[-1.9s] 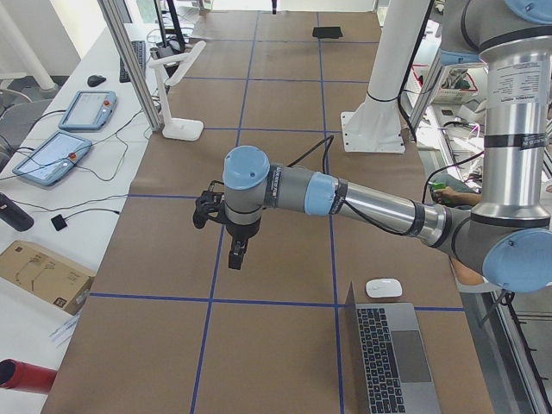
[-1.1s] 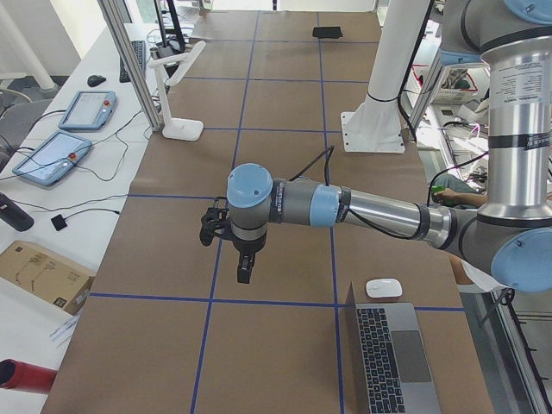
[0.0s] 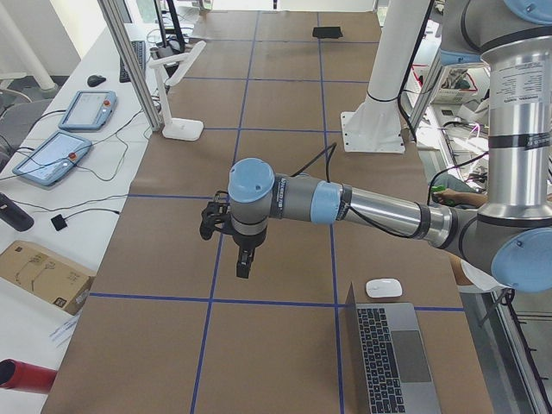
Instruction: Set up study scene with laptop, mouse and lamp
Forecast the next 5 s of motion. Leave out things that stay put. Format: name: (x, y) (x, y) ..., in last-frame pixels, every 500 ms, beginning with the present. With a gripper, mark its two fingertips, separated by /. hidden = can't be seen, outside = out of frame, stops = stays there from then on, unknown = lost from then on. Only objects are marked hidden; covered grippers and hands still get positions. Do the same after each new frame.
robot's left gripper: (245, 274)/(252, 243) (248, 274)/(254, 243) (261, 284)/(265, 253) (283, 295)/(279, 263) (315, 313)/(297, 282) (346, 325)/(317, 302) (363, 339)/(328, 322) (373, 347)/(338, 334) (378, 348)/(344, 337) (378, 349)/(348, 340) (380, 346)/(354, 339)

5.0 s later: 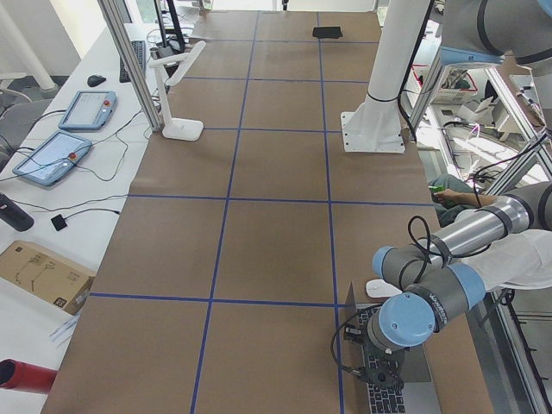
grey laptop: (385, 356) (364, 355) (344, 355) (309, 319) (263, 258) (239, 208) (245, 177) (251, 145) (252, 129) (245, 133) (244, 134)
robot's left gripper: (380, 346)/(354, 339) (367, 344)/(360, 342) (339, 333)/(336, 333) (276, 301)/(274, 300) (225, 227)/(223, 226) (230, 147)/(229, 146) (250, 104)/(249, 104) (246, 92)/(244, 92) (232, 96)/(230, 96) (226, 105)/(225, 105) (225, 109)/(223, 108)

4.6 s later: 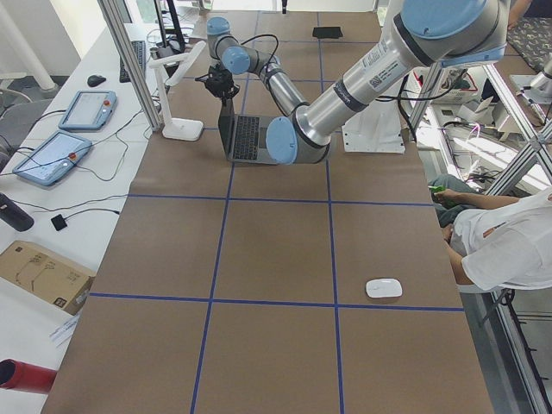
robot's left gripper: (226, 106)/(225, 106) (225, 110)/(223, 109) (225, 107)/(213, 105) (244, 113)/(222, 106) (265, 138)/(248, 124) (270, 156)/(260, 138) (268, 151)/(261, 131) (271, 142)/(265, 122) (272, 139)/(265, 118) stops
robot's right gripper: (285, 14)/(285, 9) (285, 15)/(284, 9) (284, 15)/(284, 10) (285, 15)/(284, 11) (292, 18)/(290, 13) (304, 23)/(297, 20) (315, 23)/(306, 24) (316, 26)/(307, 29) (317, 27)/(309, 31) (321, 27)/(314, 31) (324, 27)/(316, 31)

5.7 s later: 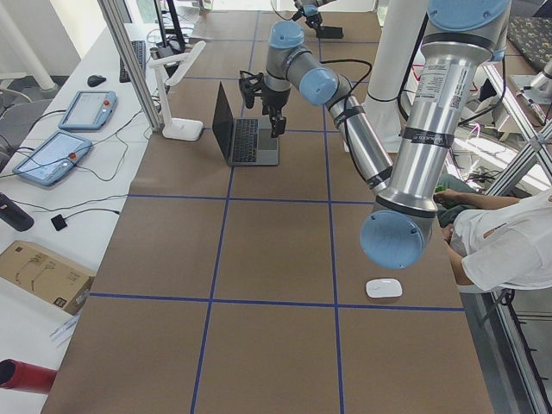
black mouse pad: (329, 32) (320, 34) (311, 35) (304, 36) hidden hidden (263, 86) (261, 91) (261, 94) (261, 96) (262, 99)
robot's right gripper: (324, 31)/(320, 33) (321, 33)/(321, 33) (313, 31)/(313, 31) (290, 32)/(290, 32) (276, 59)/(276, 59) (264, 77)/(264, 77) (256, 83)/(256, 83) (249, 88)/(249, 89) (239, 86)/(241, 92) (234, 82)/(237, 88) (242, 71)/(247, 75)

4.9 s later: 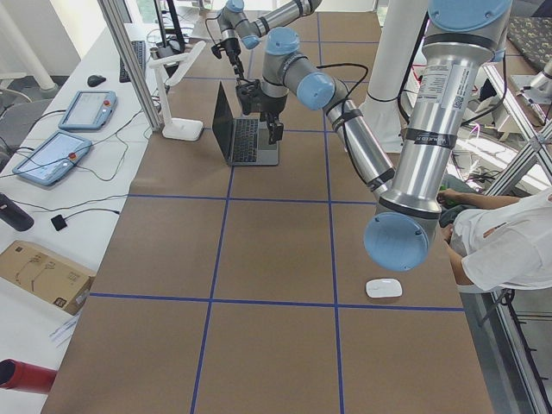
robot's left gripper: (271, 143)/(263, 123) (275, 162)/(272, 141) (280, 184)/(282, 163) (286, 218)/(292, 196) (310, 267)/(312, 241) (344, 304)/(340, 275) (363, 306)/(357, 277) (366, 297)/(359, 270) (376, 297)/(369, 272) (382, 301)/(374, 276) (384, 300)/(377, 275)
robot's right gripper: (238, 75)/(243, 80) (253, 58)/(258, 60) (260, 38)/(262, 37) (262, 28)/(260, 25) (259, 25)/(255, 22) stops

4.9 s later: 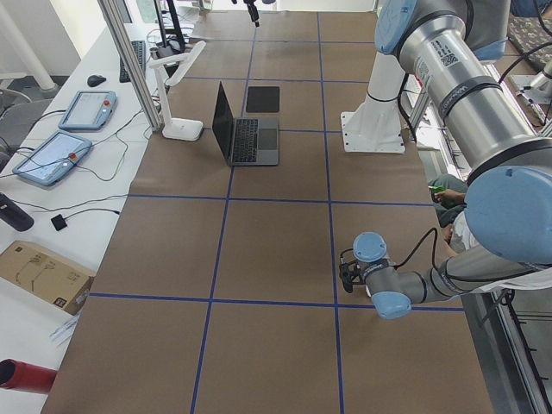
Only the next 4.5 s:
white mouse: (384, 288) (384, 288) (384, 288) hidden hidden hidden (321, 148) (310, 136) (290, 113) (270, 90)
robot's left gripper: (384, 301)/(377, 275) (384, 297)/(378, 273) (386, 298)/(381, 278) (387, 296)/(382, 279) (384, 278)/(380, 262) (375, 231)/(371, 215) (345, 179)/(341, 165) (304, 126)/(302, 115) (278, 95)/(277, 86) (268, 90)/(267, 82)

